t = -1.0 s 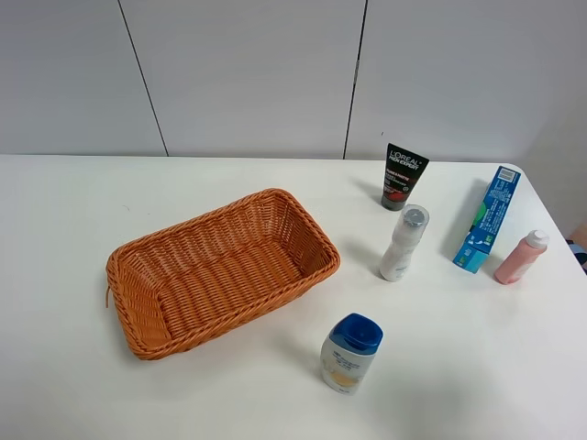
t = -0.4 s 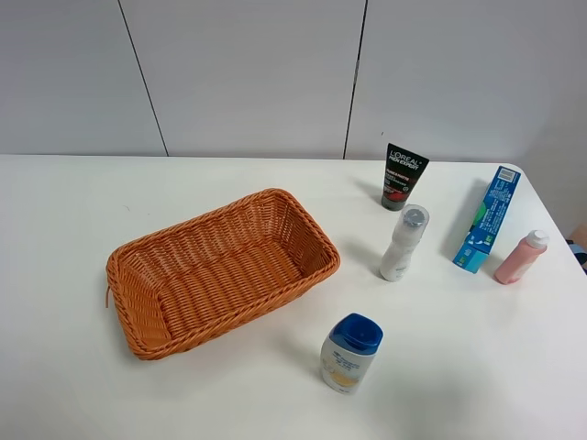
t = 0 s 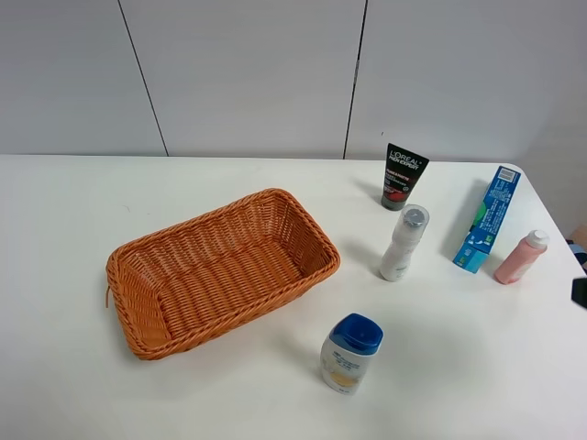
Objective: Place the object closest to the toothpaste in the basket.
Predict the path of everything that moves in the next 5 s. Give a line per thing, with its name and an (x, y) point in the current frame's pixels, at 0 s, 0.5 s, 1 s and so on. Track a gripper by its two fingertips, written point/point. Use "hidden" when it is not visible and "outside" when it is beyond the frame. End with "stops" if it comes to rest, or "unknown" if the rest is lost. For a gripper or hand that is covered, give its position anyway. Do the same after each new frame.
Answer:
pink bottle with white cap: (521, 258) (521, 258) (521, 258) (521, 258) (521, 258) (521, 258) (526, 250) (523, 188) (373, 104) (262, 180) (231, 245)
black robot gripper: (572, 298)/(585, 335) (562, 212)/(585, 242) (524, 209)/(585, 238) (501, 227)/(567, 257) (487, 240)/(550, 268) (491, 245)/(540, 266) (515, 239)/(540, 250) (513, 178)/(541, 189) (367, 94)/(396, 105) (254, 170)/(275, 177) (215, 216)/(233, 222)

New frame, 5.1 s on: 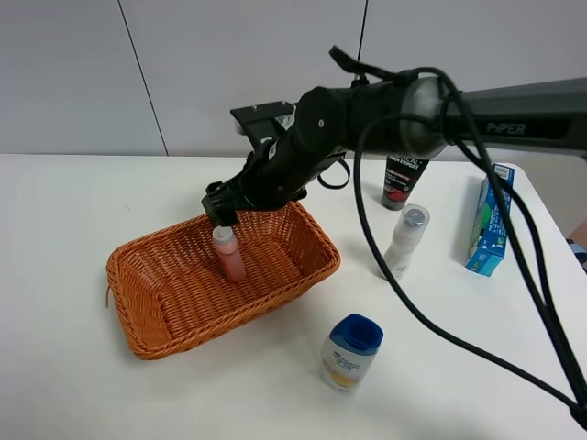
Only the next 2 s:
black robot gripper: (212, 220)/(229, 225) (227, 104)/(253, 108) outside outside outside

